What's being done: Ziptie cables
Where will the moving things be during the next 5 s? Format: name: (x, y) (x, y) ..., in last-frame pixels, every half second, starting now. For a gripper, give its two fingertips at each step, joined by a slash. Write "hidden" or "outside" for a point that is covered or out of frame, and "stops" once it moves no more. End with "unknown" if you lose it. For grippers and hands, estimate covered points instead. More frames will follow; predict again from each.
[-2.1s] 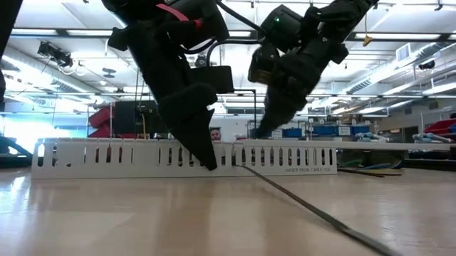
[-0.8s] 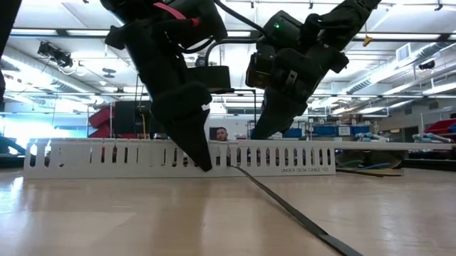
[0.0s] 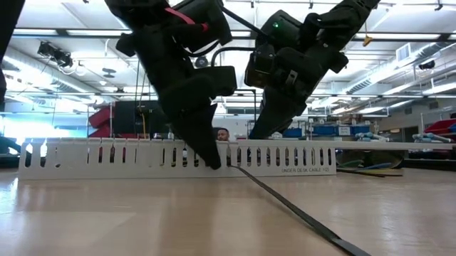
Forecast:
black cable tie strap: (299, 212) (299, 212) (298, 212) (293, 212) (285, 212) (282, 212) (282, 212) (280, 212) (270, 212) (252, 211) (247, 211)
robot's left gripper: (213, 167)/(218, 168) (221, 165)/(231, 160) (223, 163)/(232, 160) (223, 162)/(231, 160) (225, 161)/(234, 159) (222, 164)/(228, 162) (218, 165)/(223, 165) (218, 165)/(224, 165) (219, 165)/(224, 164) (219, 156)/(219, 156) (198, 156)/(195, 159)
robot's right gripper: (260, 153)/(260, 153) (260, 153)/(260, 153) (260, 153)/(260, 153) (261, 153)/(261, 153) (255, 150)/(255, 150) (256, 149)/(256, 149) (255, 145)/(255, 145) (263, 138)/(263, 138) (253, 152)/(253, 152) (256, 155)/(256, 155) (257, 156)/(257, 156)

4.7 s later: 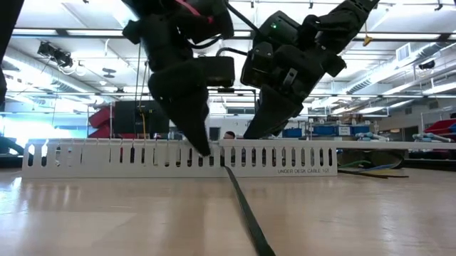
white slotted cable duct: (180, 158) (180, 158) (189, 158) (189, 158) (189, 158) (191, 158) (191, 158) (191, 158) (192, 158) (193, 158) (196, 158)
black cable tie strap: (247, 211) (247, 211) (214, 211) (218, 211) (223, 211) (233, 211) stops
bundle of coloured wires: (365, 170) (365, 170) (369, 171) (369, 171) (371, 171) (374, 171) (375, 171) (375, 171) (376, 171) stops
robot's left gripper: (208, 155)/(207, 155) (197, 156)/(194, 161) (192, 166)/(189, 173) (193, 165)/(190, 172) (198, 164)/(196, 170) (212, 154)/(213, 159) (205, 159)/(205, 165) (207, 159)/(207, 163) (209, 158)/(209, 163) (209, 157)/(209, 163) (214, 155)/(215, 161)
robot's right gripper: (257, 156)/(257, 156) (257, 156)/(257, 156) (254, 137)/(254, 137) (269, 148)/(269, 148) (262, 150)/(262, 150) (263, 151)/(263, 151) (264, 151)/(264, 151) (262, 151)/(262, 151) (254, 152)/(254, 152) (258, 154)/(258, 154) (260, 155)/(260, 155)

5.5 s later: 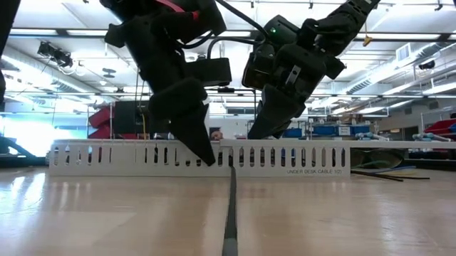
white slotted cable duct: (199, 158) (197, 158) (192, 158) (192, 158) (190, 159) (192, 159) (193, 159) (192, 159) (191, 159) (186, 159) (182, 159)
white duct cover: (353, 144) (353, 144) (351, 144) (351, 144) (351, 144) (353, 144) (354, 144) (353, 144) (351, 144) (347, 144) (343, 144)
black cable tie strap: (232, 211) (238, 211) (255, 211) (250, 211) (237, 211) (239, 211) (240, 211) (232, 211) (223, 211) (210, 212) (197, 212)
robot's left gripper: (213, 155)/(215, 161) (218, 155)/(219, 160) (216, 158)/(216, 161) (218, 157)/(218, 161) (215, 158)/(214, 164) (203, 165)/(196, 172) (202, 165)/(196, 172) (201, 165)/(196, 172) (201, 165)/(196, 172) (207, 162)/(203, 169) (207, 163)/(202, 169)
robot's right gripper: (260, 154)/(260, 154) (260, 154)/(260, 154) (260, 154)/(260, 154) (258, 151)/(258, 151) (255, 148)/(255, 148) (260, 152)/(260, 152) (250, 137)/(250, 137) (249, 129)/(249, 129) (264, 148)/(264, 148) (257, 157)/(257, 157) (256, 159)/(256, 159)

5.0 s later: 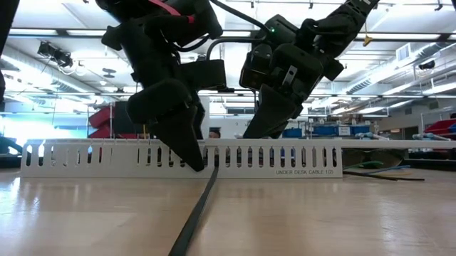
white slotted cable duct: (182, 159) (180, 159) (179, 159) (181, 159) (180, 159) (176, 159) (180, 159) (175, 159) (168, 159) (165, 159) (160, 159)
white duct cover: (343, 144) (342, 144) (341, 144) (342, 144) (340, 144) (335, 144) (337, 144) (335, 144) (331, 144) (326, 144) (318, 144)
black cable tie strap: (197, 212) (192, 212) (188, 212) (185, 212) (187, 212) (199, 212) (206, 211) (253, 212) (295, 212) (284, 212) (266, 211)
bundle of coloured wires: (375, 171) (374, 171) (373, 171) (375, 171) (373, 171) (367, 171) (369, 171) (369, 171) (367, 171) (362, 171) (353, 171)
robot's left gripper: (207, 163)/(202, 169) (207, 162)/(203, 168) (207, 163)/(203, 168) (208, 162)/(205, 167) (209, 162)/(206, 167) (213, 159)/(210, 165) (199, 132)/(192, 134) (184, 149)/(174, 149) (195, 122)/(192, 124) (174, 111)/(167, 102) (148, 111)/(136, 104)
robot's right gripper: (256, 159)/(256, 159) (255, 158)/(255, 158) (251, 153)/(251, 153) (254, 154)/(254, 154) (245, 149)/(245, 149) (239, 148)/(239, 148) (251, 157)/(251, 157) (256, 156)/(256, 156) (256, 156)/(256, 156) (253, 154)/(253, 154) (239, 147)/(239, 147)

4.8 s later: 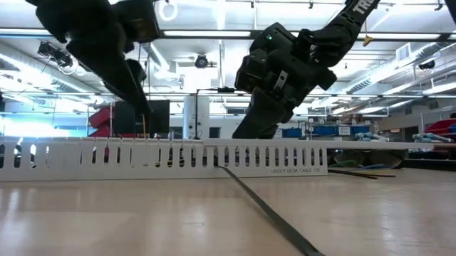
white slotted cable duct: (160, 159) (160, 159) (160, 159) (160, 159) (162, 159) (163, 158) (164, 157) (161, 158) (167, 158) stops
black cable tie strap: (269, 211) (261, 211) (259, 211) (258, 211) (255, 211) (261, 211) (290, 212) (292, 211) (258, 211) (247, 211) (247, 211)
robot's left gripper: (149, 114)/(138, 100) (138, 120)/(137, 120) (142, 129)/(141, 129) (147, 154)/(147, 154) (149, 184)/(149, 184) (154, 184)/(154, 184) (161, 181)/(161, 181) (159, 182)/(159, 182) (168, 172)/(168, 172) (173, 154)/(168, 154) (183, 136)/(177, 135)
robot's right gripper: (241, 148)/(241, 148) (239, 147)/(239, 147) (238, 147)/(238, 147) (238, 147)/(238, 147) (241, 146)/(241, 146) (237, 144)/(237, 144) (234, 144)/(234, 144) (211, 155)/(211, 155) (214, 157)/(214, 157) stops

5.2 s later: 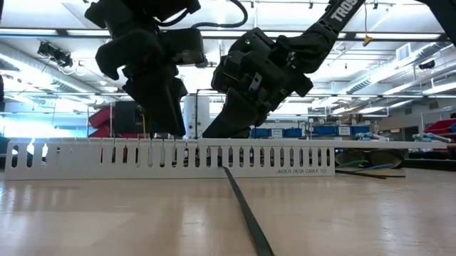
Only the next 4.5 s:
black cable tie strap: (247, 211) (247, 211) (247, 211) (249, 211) (256, 211) (256, 211) (262, 211) (266, 211) (254, 211) (242, 212)
robot's left gripper: (183, 136)/(176, 134) (189, 131)/(182, 124) (190, 144)/(184, 142) (188, 145)/(182, 142) (190, 152)/(186, 150) (190, 152)/(187, 151) (192, 152)/(188, 151) (192, 151)/(189, 150) (191, 152)/(186, 150) (191, 148)/(187, 148)
robot's right gripper: (214, 157)/(214, 157) (215, 156)/(215, 156) (215, 156)/(215, 156) (215, 156)/(215, 156) (214, 155)/(214, 155) (210, 155)/(210, 155) (209, 132)/(209, 132) (247, 132)/(247, 132) (245, 154)/(245, 154) (238, 159)/(238, 159)

